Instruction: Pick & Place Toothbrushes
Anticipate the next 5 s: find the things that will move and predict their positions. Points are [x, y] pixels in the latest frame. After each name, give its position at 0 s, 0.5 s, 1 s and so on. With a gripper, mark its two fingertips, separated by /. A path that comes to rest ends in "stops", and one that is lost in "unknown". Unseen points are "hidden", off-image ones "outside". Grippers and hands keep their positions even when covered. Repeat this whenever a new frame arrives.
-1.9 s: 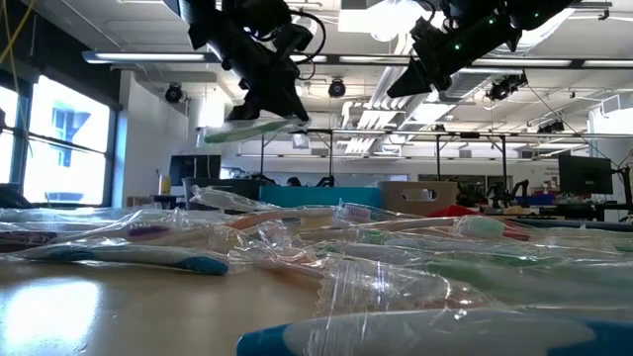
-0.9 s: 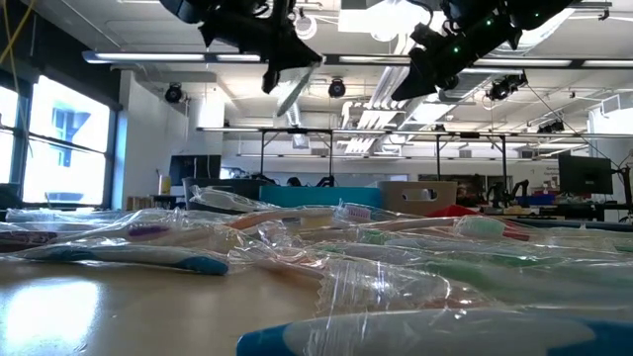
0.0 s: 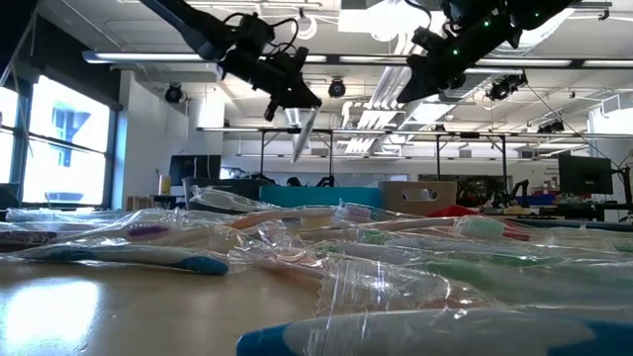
wrapped green toothbrush: [304, 135] [305, 152] [310, 165] [315, 178] [318, 188] hidden hidden hidden hidden hidden hidden
robot's left gripper: [320, 105]/[321, 104] [327, 125]/[328, 124] [338, 144]/[338, 144] [340, 166]/[341, 165] [336, 171]/[337, 171] [331, 174]/[338, 170] [331, 140]/[338, 135] [319, 101]/[323, 97] [289, 70]/[289, 70] [270, 67]/[270, 67] [217, 54]/[217, 54]

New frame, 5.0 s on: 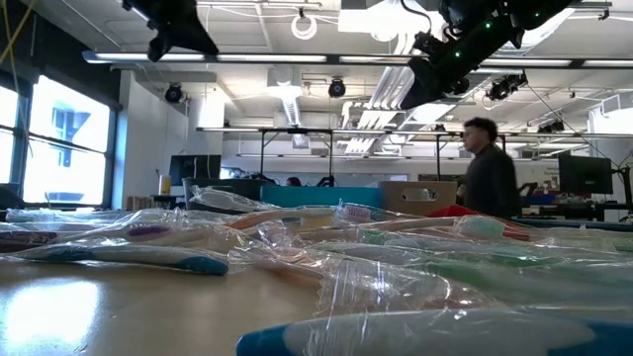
robot's left gripper: [217, 54]/[217, 54] [181, 74]/[181, 74] [142, 84]/[142, 84] [104, 131]/[104, 131] [54, 158]/[76, 162] [90, 181]/[90, 183] [91, 223]/[77, 226] [83, 237]/[68, 241] [77, 240]/[74, 241] stops
robot's right gripper: [402, 108]/[405, 108] [398, 101]/[401, 102] [392, 97]/[394, 98] [391, 96]/[393, 98] [392, 99]/[395, 101] [394, 103]/[396, 104] [397, 107]/[399, 109] stops

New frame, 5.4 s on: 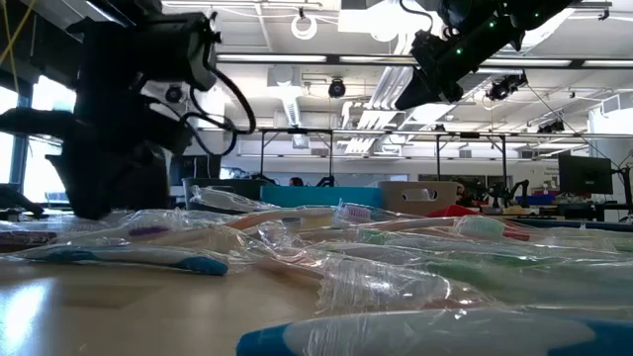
wrapped white and blue toothbrush: [81, 221] [79, 179] [190, 95] [251, 75] [248, 105] [245, 134] [232, 166] hidden hidden hidden hidden
robot's left gripper: [92, 228]/[89, 228] [85, 182]/[82, 182] [215, 90]/[216, 90] [256, 70]/[258, 69] [246, 86]/[248, 86] [250, 128]/[252, 127] [242, 158]/[243, 157] [240, 178]/[242, 178] [238, 193]/[240, 193] [238, 193]/[243, 193] [245, 183]/[255, 182]

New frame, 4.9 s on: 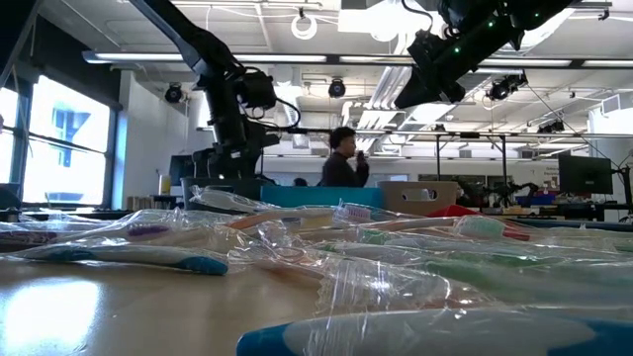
robot's left gripper: [241, 190]/[251, 189] [263, 138]/[272, 135] [281, 126]/[285, 125] [269, 85]/[269, 85] [267, 35]/[267, 35] [241, 71]/[241, 71] [209, 118]/[209, 118] [211, 118]/[211, 118] [235, 96]/[235, 96] [238, 91]/[238, 91] [252, 89]/[252, 89]

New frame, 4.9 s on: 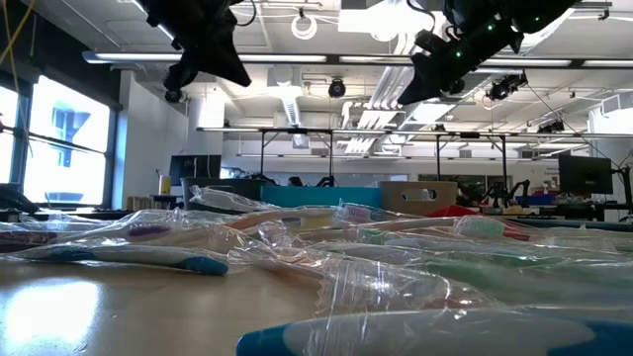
robot's left gripper: [251, 84]/[251, 84] [263, 106]/[263, 106] [265, 120]/[265, 120] [287, 105]/[287, 105] [287, 100]/[287, 100] [299, 125]/[299, 125] [304, 134]/[304, 134] [301, 136]/[306, 132] [297, 178]/[301, 175] [291, 210]/[293, 209] [289, 215]/[291, 217]
robot's right gripper: [399, 103]/[402, 103] [407, 106]/[410, 107] [412, 106]/[414, 108] [414, 106]/[416, 107] [420, 114]/[422, 115] stops

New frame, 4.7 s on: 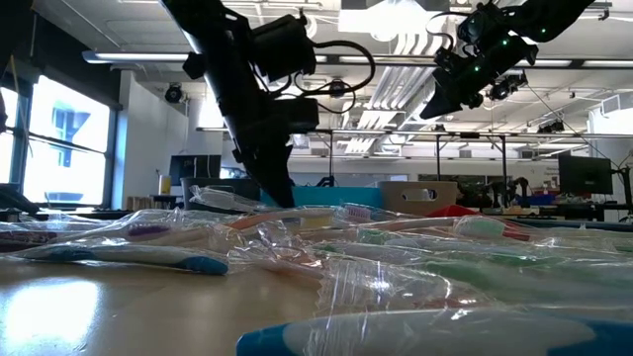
wrapped blue toothbrush with pale bristles: [285, 219] [285, 219] [285, 221] [285, 221] [285, 221] [285, 221] [285, 221] [285, 221] [285, 219] [285, 210] [276, 167]
robot's left gripper: [290, 209]/[292, 210] [289, 231]/[292, 234] [294, 235]/[297, 236] [287, 238]/[289, 240] [284, 240]/[286, 241] [284, 241]/[284, 241] [284, 241]/[285, 242] [287, 240]/[288, 241] [286, 233]/[286, 233] [280, 216]/[280, 216] [272, 170]/[271, 170]

